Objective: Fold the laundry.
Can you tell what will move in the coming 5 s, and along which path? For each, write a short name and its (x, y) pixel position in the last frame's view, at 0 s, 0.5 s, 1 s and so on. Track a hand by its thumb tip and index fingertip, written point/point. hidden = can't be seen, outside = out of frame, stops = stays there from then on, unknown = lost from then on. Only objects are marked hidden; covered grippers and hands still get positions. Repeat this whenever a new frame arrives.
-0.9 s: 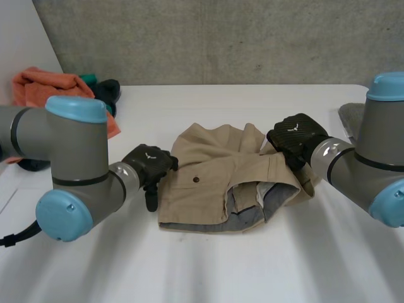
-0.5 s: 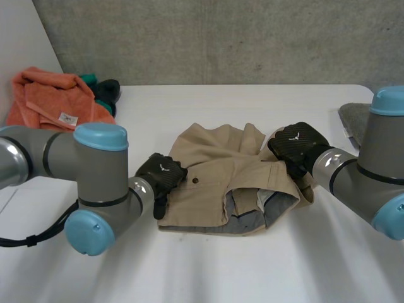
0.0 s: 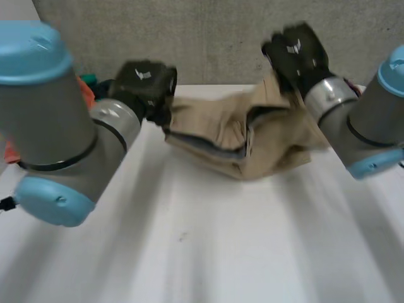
khaki shorts: (247, 133) (235, 180) (235, 188) (236, 188) (241, 184) (226, 176) (205, 167) (199, 191) (199, 198) (192, 189) (193, 178)
left robot hand: (166, 126)/(173, 107) (254, 229)/(280, 173) (150, 187)/(175, 129) (158, 210)/(179, 178) (160, 193)/(173, 176) (152, 128)/(161, 116) (142, 50)/(148, 40) (133, 79)/(137, 27) (162, 260)/(184, 218) (162, 286)/(190, 244) (162, 242)/(179, 217)
right robot hand: (287, 90)/(274, 71) (276, 112)/(242, 64) (359, 120)/(349, 55) (336, 247)/(294, 193) (305, 242)/(289, 218) (288, 179)/(281, 162) (275, 101)/(272, 85) (275, 105)/(267, 55) (313, 220)/(281, 188) (291, 220)/(258, 191) (278, 200)/(256, 182)

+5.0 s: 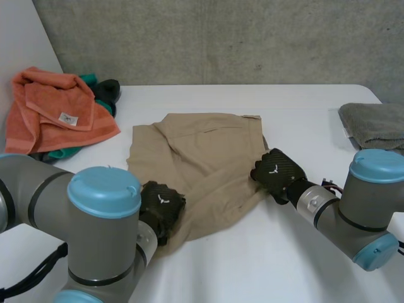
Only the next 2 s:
khaki shorts: (193, 178) (232, 217) (237, 82) (227, 114) (221, 133)
left robot hand: (162, 242)/(179, 217) (131, 278)/(170, 239) (143, 5)/(152, 0) (154, 105)/(166, 92) (160, 165)/(174, 146)
right robot hand: (278, 200)/(256, 182) (330, 257)/(300, 239) (311, 41)/(306, 25) (281, 128)/(271, 110) (263, 180)/(251, 162)

